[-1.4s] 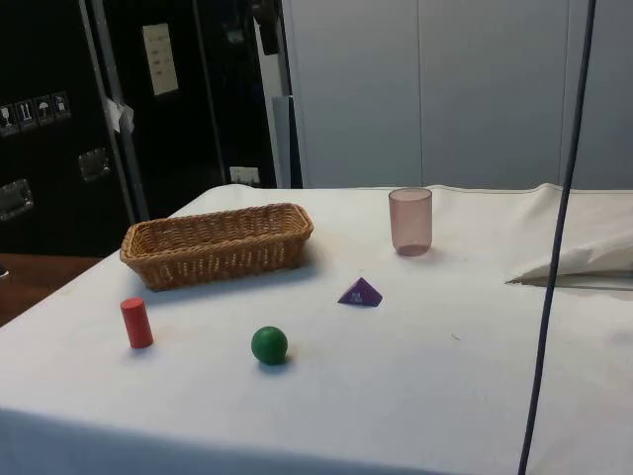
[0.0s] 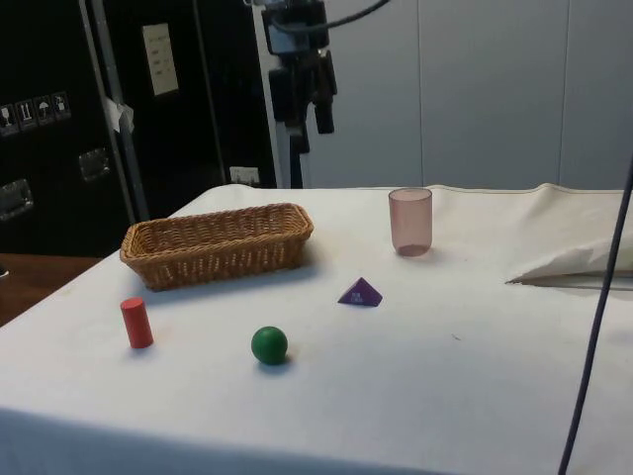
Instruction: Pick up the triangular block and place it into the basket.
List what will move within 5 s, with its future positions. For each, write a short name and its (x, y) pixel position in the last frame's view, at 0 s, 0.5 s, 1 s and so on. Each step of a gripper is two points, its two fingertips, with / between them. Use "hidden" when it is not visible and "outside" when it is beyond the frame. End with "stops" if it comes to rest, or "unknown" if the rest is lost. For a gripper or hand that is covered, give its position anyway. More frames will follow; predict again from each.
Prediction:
purple triangular block: (361, 294) (361, 294) (361, 294) (361, 294) (361, 294) (361, 294) (361, 294) (361, 294) (361, 294) (359, 292) (350, 279)
robot gripper: (301, 150)/(326, 131) (315, 181)/(340, 160) (328, 205)/(351, 181) (337, 230)/(358, 202) (344, 258)/(365, 229) (345, 283)/(369, 253) (344, 295)/(372, 264) (345, 297)/(371, 266) (347, 299)/(369, 271) (350, 292)/(363, 278) (342, 280)/(354, 266)

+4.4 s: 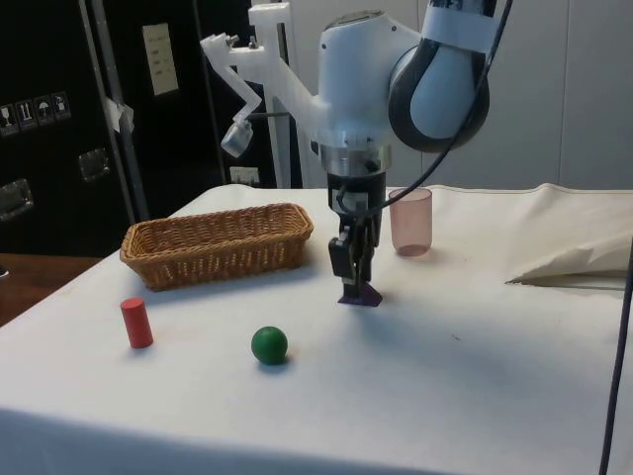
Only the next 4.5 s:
purple triangular block: (361, 294) (352, 282) (335, 257) (308, 224) (286, 208) (269, 205) (252, 201) (242, 206) (242, 231) (244, 239)
robot gripper: (352, 295)/(365, 280) (344, 283)/(356, 268) (326, 257)/(338, 244) (299, 224)/(312, 212) (277, 208)/(289, 197) (260, 205)/(273, 194) (244, 201)/(256, 191) (227, 209)/(244, 197) (213, 216)/(243, 195) (221, 217)/(255, 193)

